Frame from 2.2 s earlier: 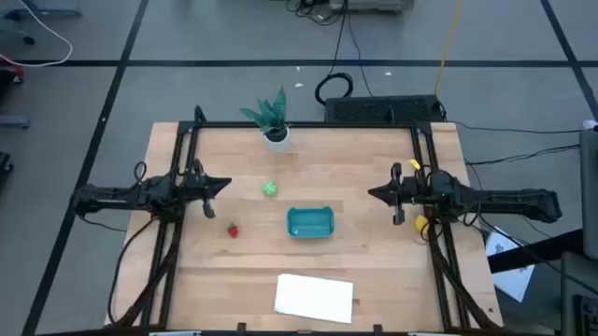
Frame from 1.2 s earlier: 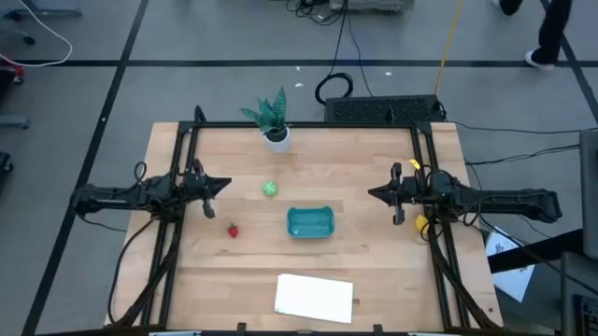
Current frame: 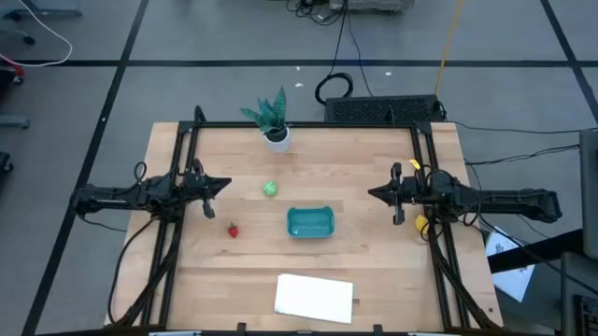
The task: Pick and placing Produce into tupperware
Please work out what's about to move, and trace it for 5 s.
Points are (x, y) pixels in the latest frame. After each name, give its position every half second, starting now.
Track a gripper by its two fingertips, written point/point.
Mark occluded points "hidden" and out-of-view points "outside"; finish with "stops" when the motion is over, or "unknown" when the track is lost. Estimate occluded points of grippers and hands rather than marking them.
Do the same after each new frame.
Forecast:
robot's left gripper: (231, 180)/(231, 180) (231, 180)/(231, 180) (231, 180)/(231, 180) (231, 179)/(231, 180) (231, 181)/(231, 181) (229, 178)/(229, 178) (230, 175)/(230, 175) (241, 180)/(241, 180) (241, 183)/(241, 183) (242, 199)/(242, 199) (246, 209)/(246, 209)

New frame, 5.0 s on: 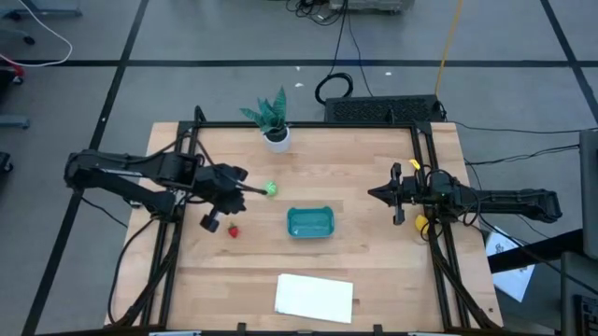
robot's left gripper: (246, 209)/(246, 209) (255, 200)/(255, 200) (257, 199)/(257, 199) (242, 210)/(242, 210) (237, 215)/(237, 215) (233, 215)/(233, 215) (239, 214)/(238, 215) (244, 215)/(233, 225) (238, 217)/(222, 229) (241, 223)/(225, 235) (244, 222)/(228, 233)

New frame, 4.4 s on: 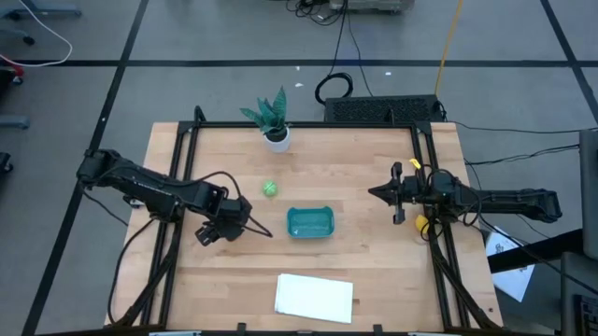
robot's left gripper: (242, 223)/(226, 236) (244, 222)/(227, 232) (244, 224)/(228, 235) (243, 226)/(227, 236) (243, 225)/(229, 235) (240, 227)/(233, 232) (244, 227)/(237, 232) (244, 223)/(236, 228) (245, 217)/(239, 223) (244, 203)/(239, 211) (255, 192)/(252, 200)

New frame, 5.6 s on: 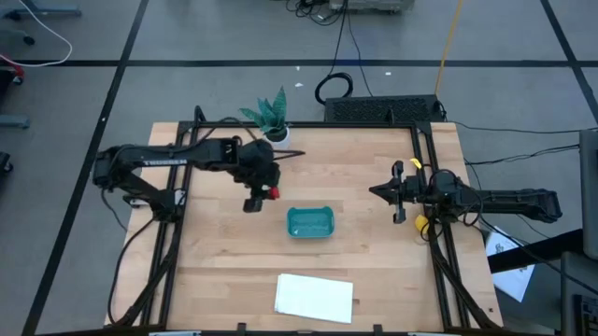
red strawberry: (273, 192) (294, 192) (306, 201) (306, 212) (306, 216) (305, 218) stops
robot's left gripper: (277, 189)/(275, 198) (300, 189)/(298, 197) (308, 199)/(304, 207) (309, 213)/(304, 220) (307, 213)/(304, 220) (308, 218)/(303, 225) stops

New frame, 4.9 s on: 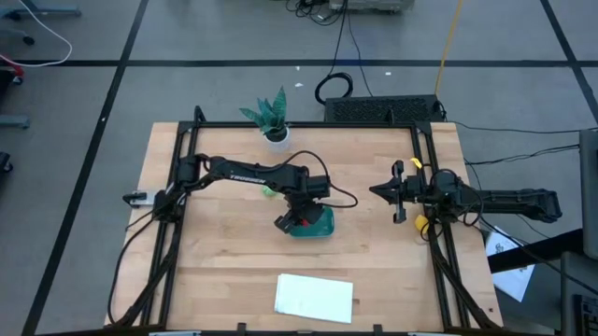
robot's left gripper: (308, 218)/(302, 224) (307, 221)/(301, 227) (305, 220)/(300, 226) (306, 220)/(300, 225) (307, 218)/(298, 227) (306, 214)/(297, 224) (310, 210)/(301, 221) (306, 210)/(304, 213) (303, 209)/(303, 209) (298, 187)/(298, 187) (278, 159)/(278, 159)

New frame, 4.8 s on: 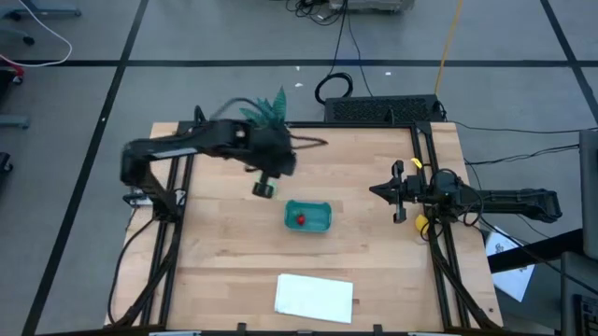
robot's left gripper: (288, 169)/(288, 169) (266, 154)/(266, 154) (263, 167)/(263, 167) (253, 170)/(253, 170) (235, 174)/(235, 174) (230, 178)/(230, 178) (235, 189)/(235, 189) (239, 194)/(239, 194) stops

